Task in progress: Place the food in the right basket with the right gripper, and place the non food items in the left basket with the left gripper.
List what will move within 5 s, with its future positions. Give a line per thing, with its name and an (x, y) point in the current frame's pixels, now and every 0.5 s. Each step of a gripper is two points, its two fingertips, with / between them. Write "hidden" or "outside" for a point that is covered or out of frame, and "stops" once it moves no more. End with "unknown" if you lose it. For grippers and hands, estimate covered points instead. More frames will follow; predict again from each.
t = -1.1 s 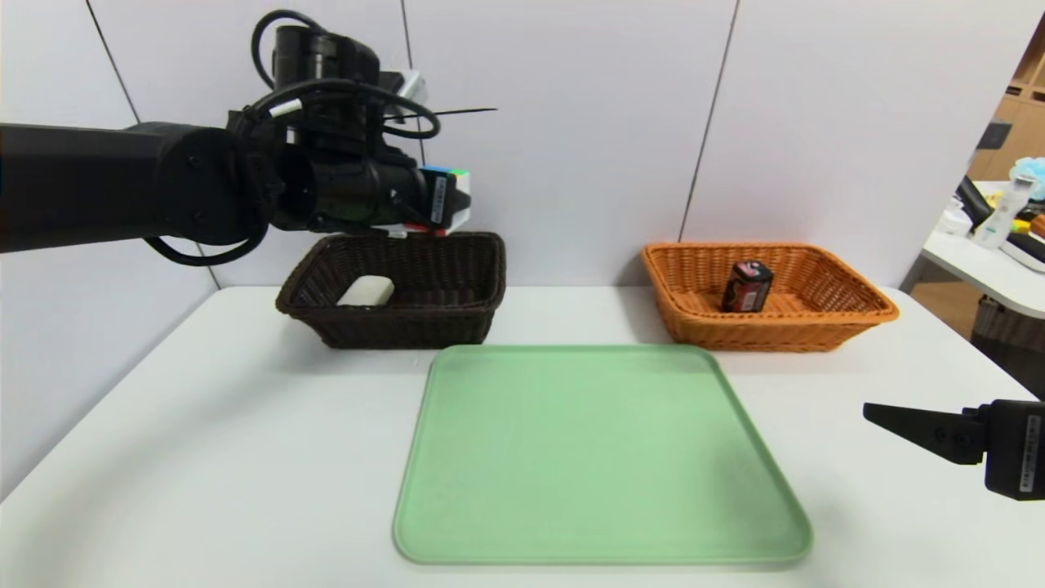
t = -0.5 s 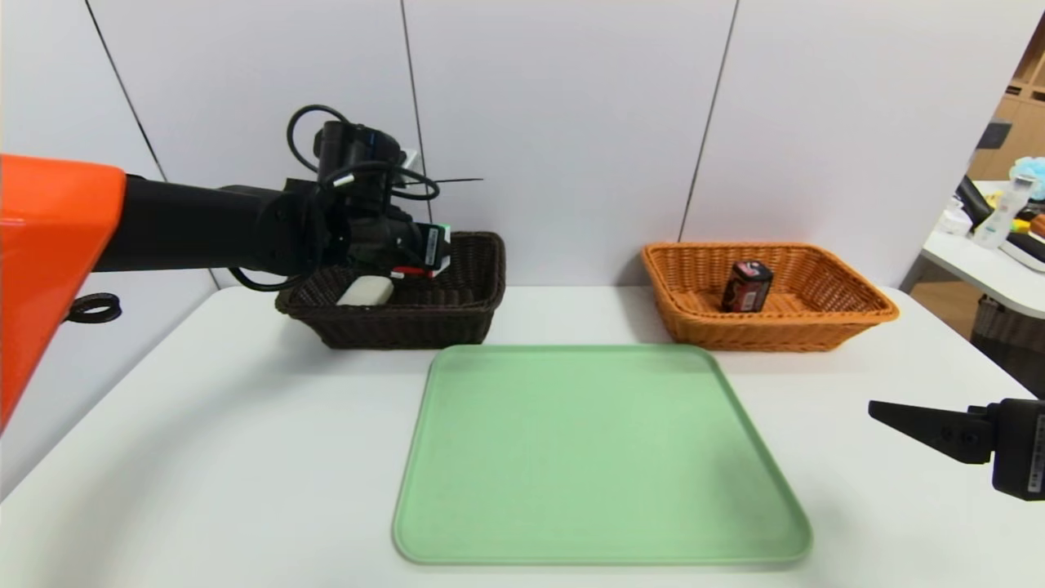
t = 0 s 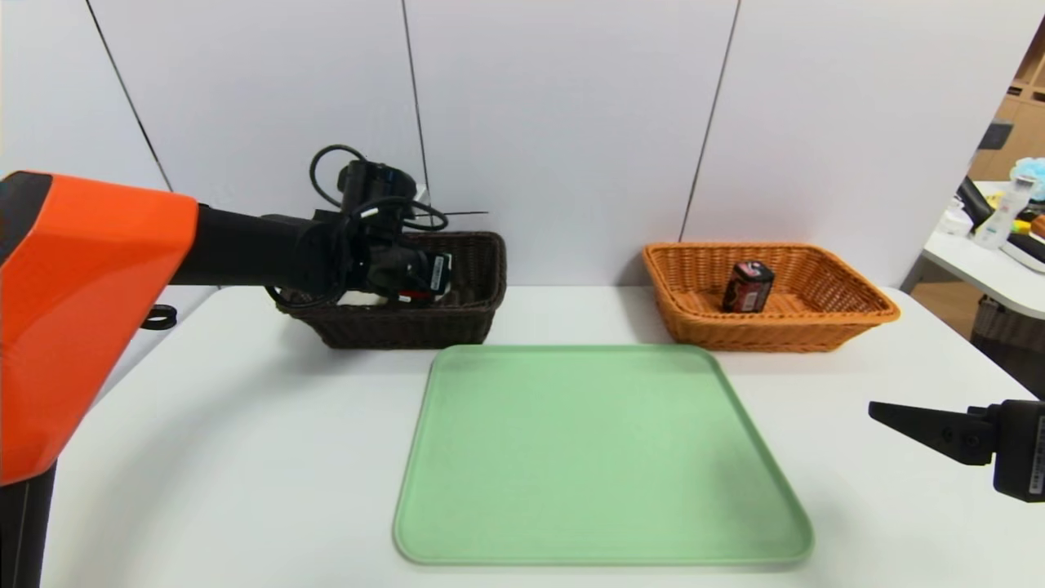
robot's left gripper: (417, 270)/(451, 274) (412, 267)/(460, 272) (370, 234)/(434, 242) (197, 250)/(291, 270) (8, 346)/(140, 366) outside/(45, 499) outside outside outside outside outside
robot's right gripper: (883, 399)/(983, 405) (883, 400)/(983, 406) (883, 395)/(983, 401) (877, 413)/(979, 403) (888, 434)/(993, 425) (935, 451)/outside (1003, 470)/outside outside outside outside outside

